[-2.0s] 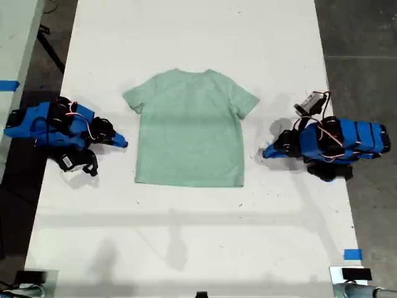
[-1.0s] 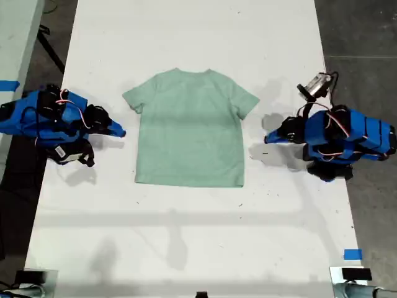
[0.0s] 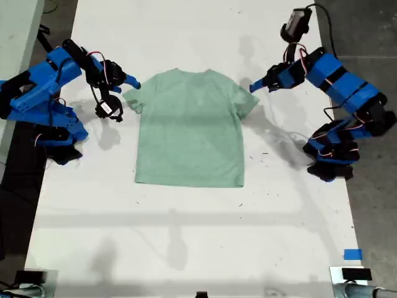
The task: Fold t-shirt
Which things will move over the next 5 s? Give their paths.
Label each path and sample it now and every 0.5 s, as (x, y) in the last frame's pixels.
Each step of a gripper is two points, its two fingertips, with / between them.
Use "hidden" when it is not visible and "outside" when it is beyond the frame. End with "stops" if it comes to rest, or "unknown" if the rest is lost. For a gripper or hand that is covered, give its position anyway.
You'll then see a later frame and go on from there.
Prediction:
robot's left gripper: (123, 92)/(137, 89) (122, 98)/(136, 95) (126, 99)/(139, 98) (131, 90)/(132, 90) (144, 79)/(144, 79) (149, 83)/(150, 83) (156, 84)/(157, 84) (187, 87)/(200, 90) (157, 97)/(171, 100) (133, 158)/(145, 161) (133, 165)/(146, 168)
robot's right gripper: (269, 89)/(256, 87) (263, 101)/(251, 101) (256, 98)/(248, 98) (251, 96)/(251, 96) (240, 84)/(239, 84) (191, 96)/(183, 94) (224, 83)/(215, 82) (239, 104)/(230, 104) (250, 130)/(240, 130) (244, 155)/(234, 156) (240, 160)/(239, 160)

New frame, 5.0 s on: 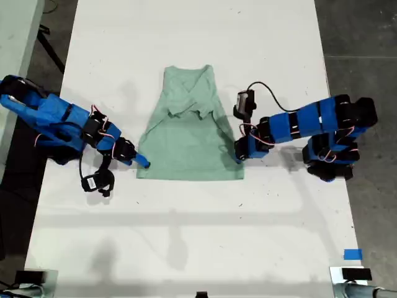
mint green t-shirt: (189, 129) (185, 127) (184, 127) (189, 125) (193, 126) (194, 127) (194, 127) (192, 126) (190, 129) (190, 148) (194, 131)
robot's left gripper: (133, 165)/(146, 168) (135, 166)/(148, 169) (143, 168)/(147, 169) (170, 166)/(171, 166) (192, 164)/(206, 174) (167, 156)/(175, 160) (167, 171)/(180, 176) (171, 170)/(179, 173) (167, 168)/(167, 169) (155, 193)/(156, 193) (170, 148)/(170, 149)
robot's right gripper: (240, 160)/(239, 160) (216, 155)/(215, 155) (195, 156)/(185, 157) (227, 151)/(218, 152) (241, 154)/(233, 154) (237, 160)/(228, 161) (231, 162)/(219, 165) (222, 166)/(215, 168) (216, 171)/(215, 171) (216, 190)/(216, 190) (209, 140)/(208, 140)

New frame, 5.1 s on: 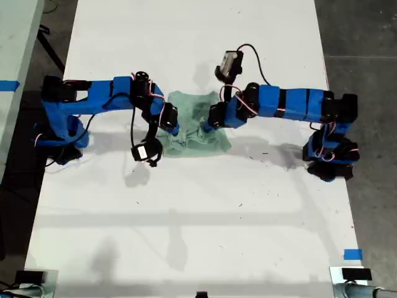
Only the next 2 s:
mint green t-shirt: (194, 127) (194, 121) (193, 116) stops
robot's left gripper: (174, 135)/(175, 135) (177, 102)/(178, 102) (162, 74)/(170, 73) (146, 104)/(147, 104) (132, 124)/(132, 124)
robot's right gripper: (208, 131)/(208, 131) (210, 104)/(206, 104) (234, 78)/(223, 75) (244, 93)/(244, 93) (195, 123)/(195, 123)

